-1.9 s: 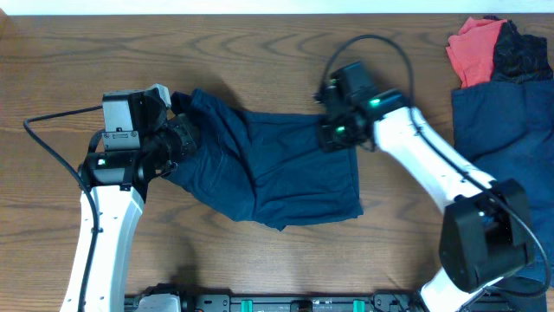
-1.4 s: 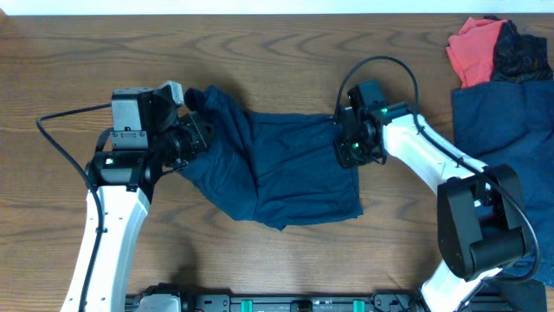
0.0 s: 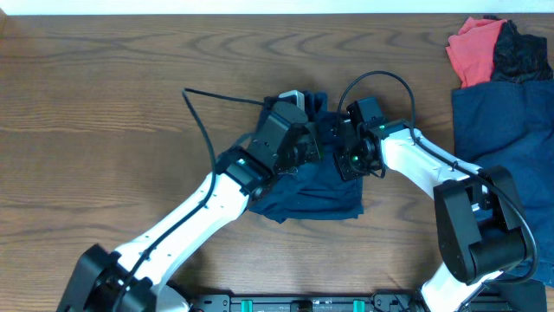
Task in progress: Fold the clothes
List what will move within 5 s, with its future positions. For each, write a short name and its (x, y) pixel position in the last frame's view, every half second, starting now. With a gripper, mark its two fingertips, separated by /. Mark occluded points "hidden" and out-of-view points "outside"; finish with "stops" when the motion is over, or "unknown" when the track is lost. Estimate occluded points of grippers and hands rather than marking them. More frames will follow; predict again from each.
navy blue shorts: (307, 163) (308, 162) (306, 162) (306, 162) (307, 163) (314, 171) (328, 184) (334, 188) (334, 187) (333, 185) (329, 187)
robot's left gripper: (318, 135)/(319, 135) (327, 134)/(328, 134) (324, 136)/(340, 132) (269, 124)/(285, 118) (248, 136)/(266, 129) (249, 147)/(266, 141) (262, 90)/(280, 86) (270, 107)/(284, 105) (273, 139)/(287, 138) (259, 192)/(263, 191) (242, 156)/(280, 151)
robot's right gripper: (342, 172)/(344, 171) (341, 173)/(345, 172) (339, 174)/(345, 172) (357, 132)/(380, 128) (337, 181)/(361, 177) (354, 222)/(354, 222) (368, 224)/(368, 224) (375, 220)/(375, 220) (378, 216)/(378, 216) (374, 155)/(384, 154) (373, 138)/(401, 136)

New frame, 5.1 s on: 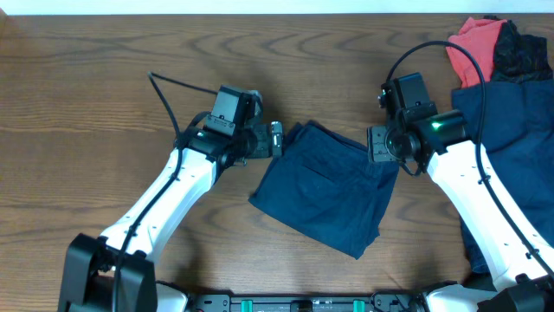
navy blue shorts: (328, 187) (328, 187) (318, 180) (255, 145) (139, 116) (87, 126) (93, 128) (107, 123) (111, 121) (110, 120) (107, 117)
robot's left gripper: (246, 143)/(284, 141) (276, 147)/(307, 150) (298, 159)/(300, 159) (240, 122)/(240, 122) (77, 122)/(78, 121) (35, 141)/(35, 138) (63, 168)/(64, 131) (109, 121)/(133, 91) (105, 141)/(133, 110) (107, 157)/(121, 136) (88, 152)/(91, 146)
robot's right gripper: (374, 144)/(402, 142) (375, 153)/(403, 151) (375, 153)/(403, 152) (376, 154)/(404, 153) (377, 157)/(405, 155) (377, 157)/(405, 155) (373, 154)/(405, 154) (353, 142)/(397, 145) (353, 147)/(397, 150) (353, 148)/(397, 151) (356, 151)/(400, 153)

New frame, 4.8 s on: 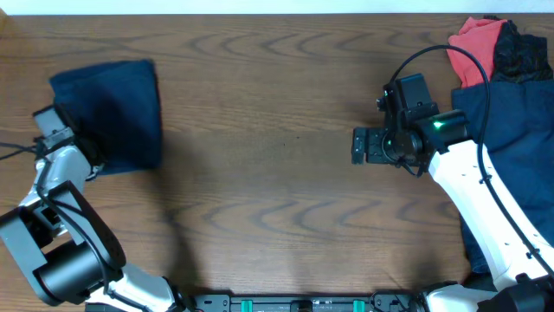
robot's left gripper: (97, 153)/(100, 148) (81, 158)/(97, 132) (143, 113)/(183, 98) (183, 175)/(227, 172) (155, 170)/(209, 172) (148, 164)/(198, 155) (139, 164)/(188, 151) stops
robot's right gripper: (355, 150)/(398, 152) (357, 149)/(401, 152) (371, 110)/(413, 115) (407, 112)/(451, 118) (430, 158)/(480, 165) (426, 194)/(475, 204) (424, 205)/(472, 216) (417, 214)/(467, 218) (410, 185)/(462, 178) (394, 174)/(444, 165) (390, 179)/(438, 170)

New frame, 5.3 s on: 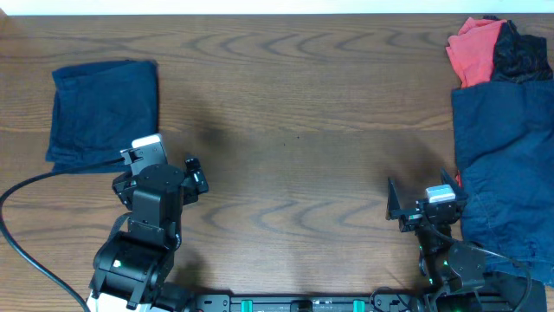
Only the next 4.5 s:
robot's left gripper: (139, 167)/(188, 155) (139, 167)/(188, 155) (135, 179)/(184, 166) (126, 190)/(174, 177) (136, 179)/(181, 169) (144, 177)/(191, 175) stops

